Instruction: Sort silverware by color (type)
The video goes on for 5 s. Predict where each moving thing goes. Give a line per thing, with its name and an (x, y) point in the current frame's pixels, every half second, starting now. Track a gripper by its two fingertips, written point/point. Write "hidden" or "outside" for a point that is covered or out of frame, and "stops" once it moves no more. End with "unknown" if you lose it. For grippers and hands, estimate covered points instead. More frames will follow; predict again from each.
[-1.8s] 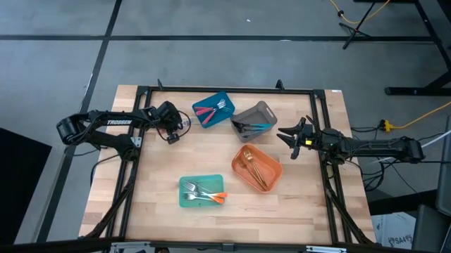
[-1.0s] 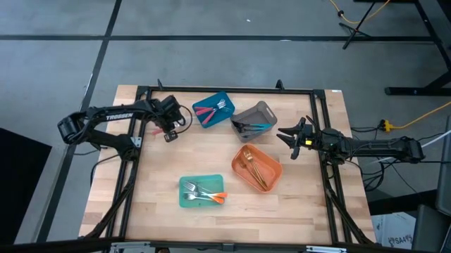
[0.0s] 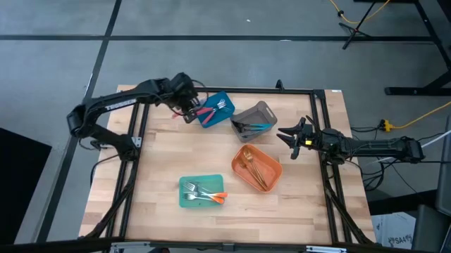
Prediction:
pink-handled fork: (190, 111) (204, 109) (210, 109) stops
robot's left gripper: (193, 105)/(194, 107) (211, 101)/(212, 102) (211, 110)/(211, 111) (212, 108)/(213, 110) (213, 107)/(214, 109) (215, 105)/(216, 109) (215, 104)/(216, 105) (215, 102)/(215, 102) (195, 100)/(195, 100) (175, 120)/(175, 120) (173, 133)/(173, 133)

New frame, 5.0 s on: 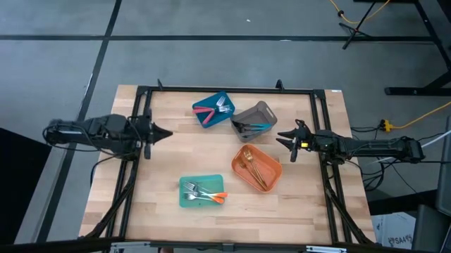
robot's left gripper: (173, 133)/(173, 133) (175, 140)/(175, 140) (178, 143)/(178, 143) stops
robot's right gripper: (276, 139)/(277, 134) (276, 139)/(277, 134) (277, 137)/(279, 132) (282, 133)/(283, 128) (286, 131)/(287, 126) (286, 131)/(287, 126) (286, 131)/(287, 126) (286, 131)/(287, 126) (283, 135)/(284, 130) stops

